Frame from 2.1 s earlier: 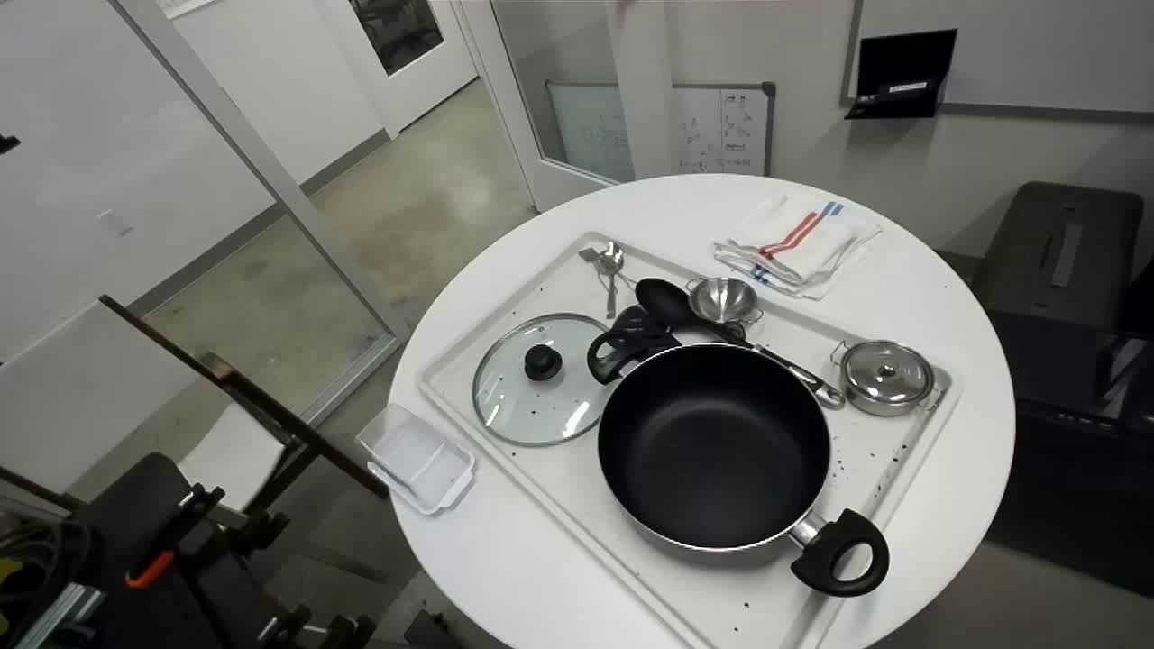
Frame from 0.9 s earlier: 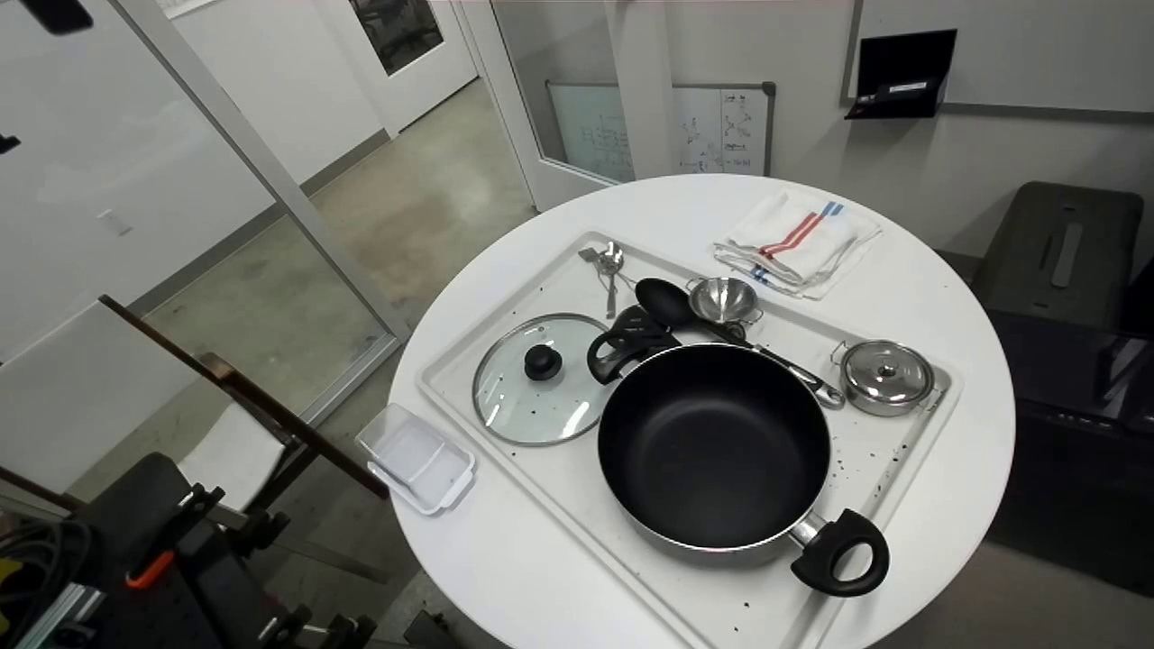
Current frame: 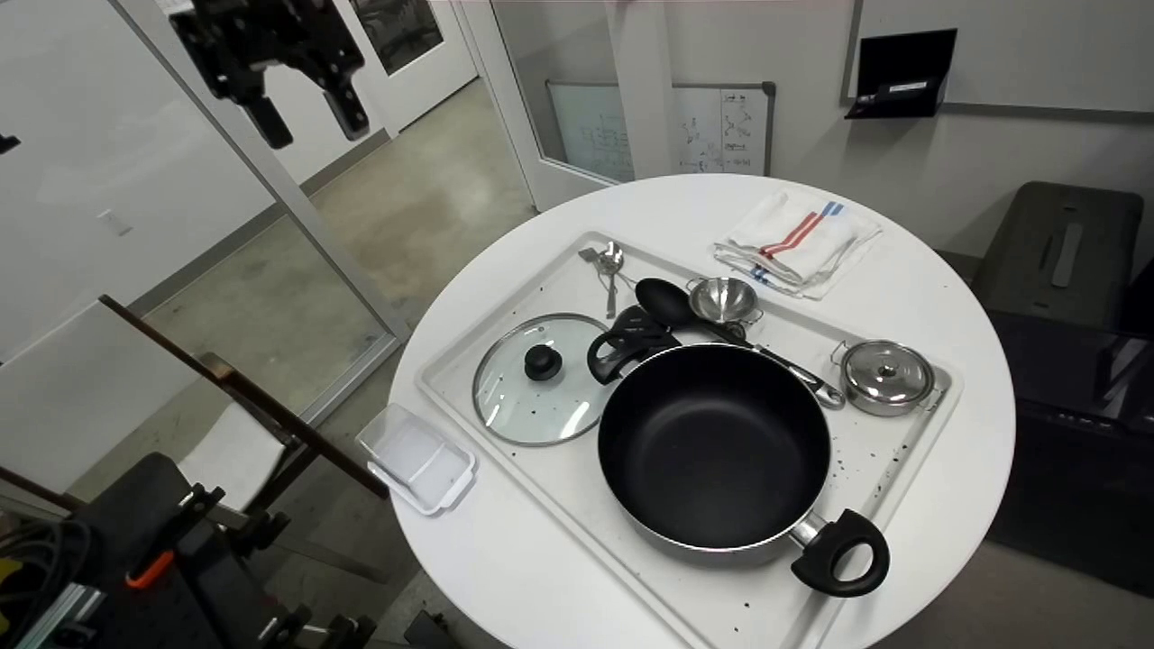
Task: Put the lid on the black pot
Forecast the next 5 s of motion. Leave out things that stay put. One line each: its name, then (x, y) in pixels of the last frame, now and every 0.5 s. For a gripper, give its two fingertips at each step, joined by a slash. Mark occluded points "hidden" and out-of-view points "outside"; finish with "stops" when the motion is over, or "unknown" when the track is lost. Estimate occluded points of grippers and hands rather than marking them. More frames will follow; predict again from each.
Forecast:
gripper: (361, 135)/(291, 145) (448, 206)/(384, 208) (497, 262)/(438, 258) (537, 291)/(481, 285) (564, 319)/(508, 313) (576, 324)/(520, 323) (578, 324)/(522, 324) (566, 341)/(511, 339) (566, 354)/(513, 353) (565, 362)/(513, 360) (557, 365)/(518, 364)

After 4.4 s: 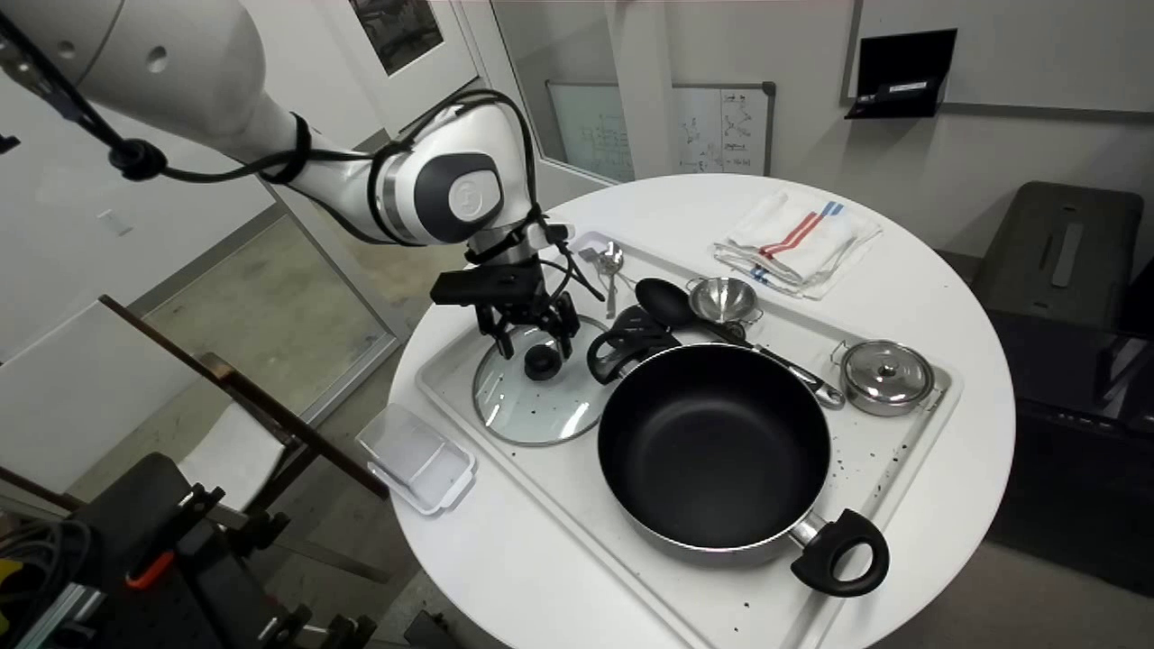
glass lid with black knob: (546, 379) (546, 379) (546, 379) (536, 373) (526, 368) (512, 360) (512, 346) (528, 345) (546, 357) (577, 373) (611, 397)
gripper: (565, 361)/(513, 360) (559, 364)/(515, 362) (552, 366)/(525, 365) (550, 363)/(523, 363) (532, 356)/(505, 356) (515, 346)/(488, 346) (514, 332)/(485, 332) (528, 328)/(499, 326) (549, 344)/(519, 336) (577, 362)/(547, 348) (609, 388)/(581, 366)

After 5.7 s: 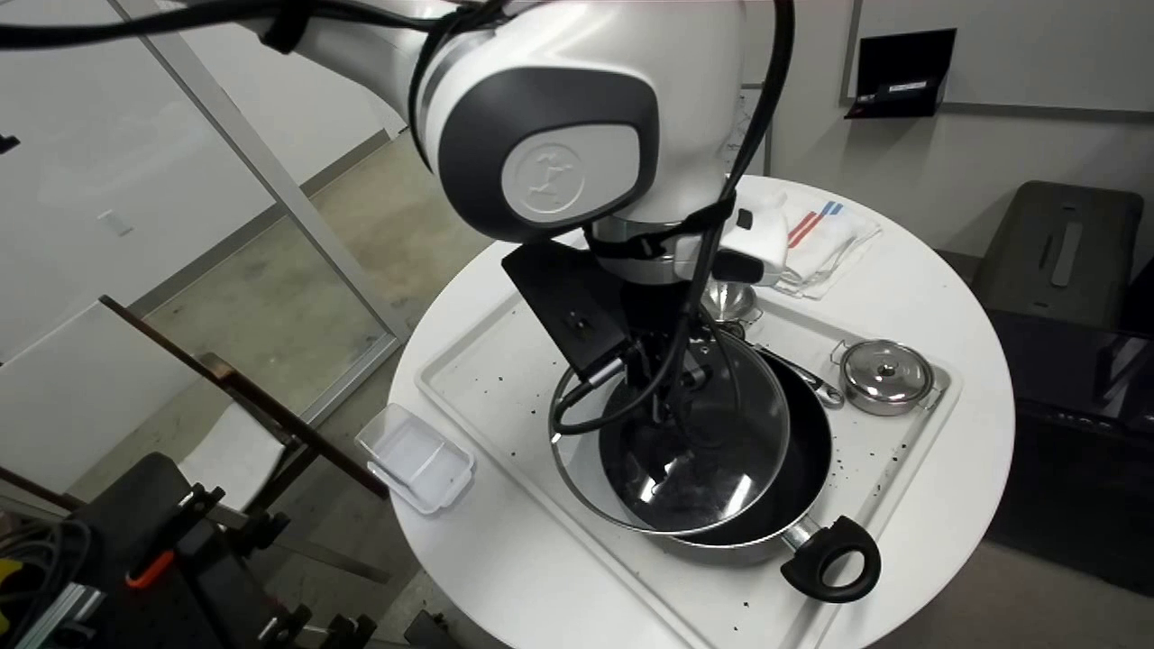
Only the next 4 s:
glass lid with black knob: (669, 427) (687, 432) (705, 438) (720, 442) stops
gripper: (663, 421)/(638, 390) (688, 436)/(665, 402) (703, 440)/(683, 405) (711, 436)/(691, 402) (711, 435)/(692, 402) (711, 435)/(692, 402) (711, 434)/(692, 401) (708, 430)/(689, 398) (710, 431)/(687, 390)

